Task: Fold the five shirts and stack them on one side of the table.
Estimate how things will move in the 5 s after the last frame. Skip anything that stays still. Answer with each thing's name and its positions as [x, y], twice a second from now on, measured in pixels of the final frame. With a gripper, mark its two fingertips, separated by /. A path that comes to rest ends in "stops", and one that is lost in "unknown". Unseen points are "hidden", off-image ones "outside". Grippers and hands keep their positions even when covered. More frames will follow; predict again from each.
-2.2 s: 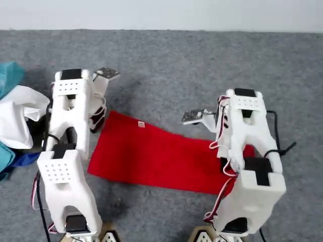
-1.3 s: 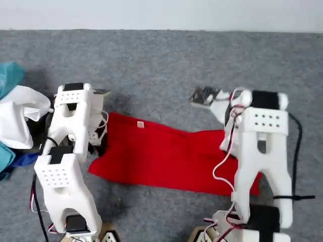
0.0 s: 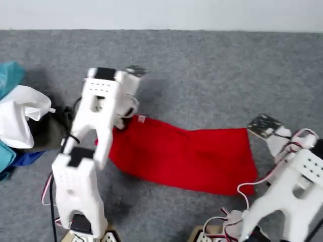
red shirt: [178, 157] [208, 159] [212, 157] [210, 158] [210, 158] [210, 158] [210, 158] [212, 158] [213, 157] stops
left gripper: [115, 130]/[120, 131] [208, 154]/[212, 156] [230, 151]/[235, 157] [225, 135]/[236, 148] [161, 104]/[178, 112] [110, 129]/[129, 134] [100, 134]/[121, 139] [100, 134]/[121, 139] [99, 138]/[120, 144] [99, 144]/[120, 151] [99, 145]/[120, 152]
right gripper: [283, 174]/[272, 185] [315, 189]/[305, 198] [322, 197]/[314, 206] [321, 194]/[312, 203] [240, 161]/[227, 169] [220, 162]/[209, 169] [226, 153]/[218, 159] [242, 140]/[236, 144] [258, 137]/[249, 138] [253, 147]/[240, 147] [245, 159]/[237, 159]

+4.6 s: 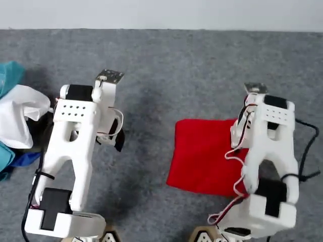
red shirt: [213, 157] [216, 157] [234, 131] [266, 138] [299, 145] [317, 149] [313, 148] stops
white printed shirt: [20, 115] [20, 115] [20, 115] [20, 115] [20, 115] [21, 115] [24, 117] [53, 111] [99, 100] [145, 90] [149, 106]
left gripper: [99, 145]/[120, 152] [99, 145]/[120, 152] [99, 144]/[120, 151] [88, 145]/[110, 144] [77, 146]/[99, 136] [59, 143]/[79, 130] [31, 133]/[43, 126] [43, 111]/[51, 108] [81, 83]/[88, 81] [119, 54]/[125, 53] [84, 120]/[105, 97]
right gripper: [250, 150]/[236, 150] [243, 161]/[238, 161] [265, 119]/[259, 118] outside outside outside [253, 101]/[243, 101] [254, 101]/[243, 101] [255, 101]/[244, 102] [255, 101]/[245, 102] [202, 133]/[192, 141]

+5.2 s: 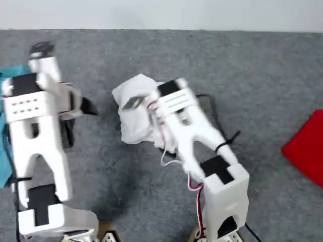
white printed shirt: [150, 112] [150, 112] [150, 106] [165, 115] [180, 123] [182, 126] [182, 126] [182, 126] [182, 126] [181, 125] [179, 122]
left gripper: [71, 146]/[97, 114] [46, 141]/[75, 116] [71, 145]/[106, 120] [89, 139]/[123, 120] [108, 133]/[141, 120] [127, 114]/[156, 108] [145, 114]/[166, 115] [144, 102]/[160, 104] [139, 107]/[159, 108] [143, 115]/[165, 117] [143, 112]/[150, 114]
right gripper: [181, 145]/[171, 156] [182, 137]/[175, 142] [182, 87]/[177, 90] [207, 92]/[200, 96] [232, 97]/[223, 101] [239, 116]/[227, 120] [233, 134]/[221, 138] [232, 136]/[221, 140] stops

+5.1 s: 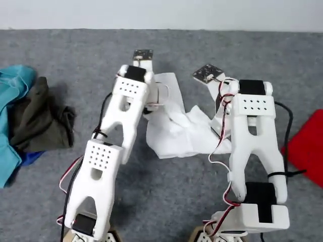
white printed shirt: [178, 122] [153, 124] [130, 130] [130, 130] [130, 130] [136, 136] [143, 143] [149, 150] stops
left gripper: [143, 111]/[147, 113] [97, 130]/[101, 131] [67, 147]/[73, 147] [39, 144]/[63, 135] [35, 151]/[66, 136] [41, 153]/[73, 137] [47, 153]/[79, 137] [53, 154]/[86, 138] [55, 155]/[89, 146] stops
right gripper: [232, 136]/[221, 140] [232, 136]/[221, 140] [222, 139]/[210, 144] [188, 124]/[177, 131] [166, 120]/[160, 124] [172, 134]/[166, 138] [183, 151]/[176, 156] [194, 169]/[185, 174] [177, 154]/[167, 161] [157, 157]/[148, 163] [148, 164]/[142, 167]

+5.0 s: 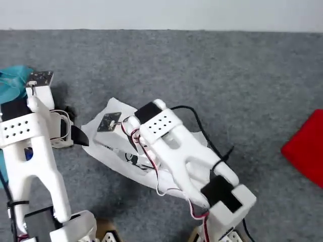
white printed shirt: [149, 150] [151, 150] [164, 130] [166, 131] [166, 131] [175, 129] [196, 115] [201, 116] stops
left gripper: [55, 155]/[89, 146] [55, 155]/[89, 146] [55, 155]/[89, 146] [58, 156]/[91, 153] [58, 156]/[92, 154] [58, 156]/[92, 154] [58, 156]/[92, 154] [69, 156]/[102, 155] [104, 152]/[133, 158] [120, 141]/[139, 150] [126, 142]/[140, 153]
right gripper: [148, 164]/[142, 167] [169, 144]/[163, 147] [197, 101]/[192, 104] [206, 108]/[196, 113] [207, 150]/[195, 155] [218, 137]/[212, 140] [248, 102]/[242, 104] [254, 107]/[244, 111] [242, 153]/[228, 163] [238, 160]/[225, 174] [237, 157]/[225, 170]

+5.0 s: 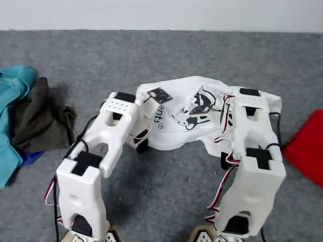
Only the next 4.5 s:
white printed shirt: [201, 116] [203, 119] [205, 121] [198, 135] [193, 143] [191, 144] [191, 144] [187, 141] [181, 138] [178, 137]
left gripper: [126, 142]/[140, 153] [136, 137]/[141, 140] [132, 132]/[136, 134] [116, 165]/[121, 168] [116, 165]/[128, 171] [133, 138]/[154, 149] [147, 130]/[161, 141] [141, 110]/[150, 115] [110, 91]/[119, 92] [89, 87]/[98, 87]
right gripper: [237, 157]/[225, 170] [232, 165]/[226, 169] [241, 172]/[235, 175] [239, 199]/[233, 203] [244, 190]/[236, 196] [252, 164]/[242, 172] [252, 160]/[241, 168] [251, 162]/[239, 170] [252, 165]/[240, 173] [246, 146]/[233, 152]

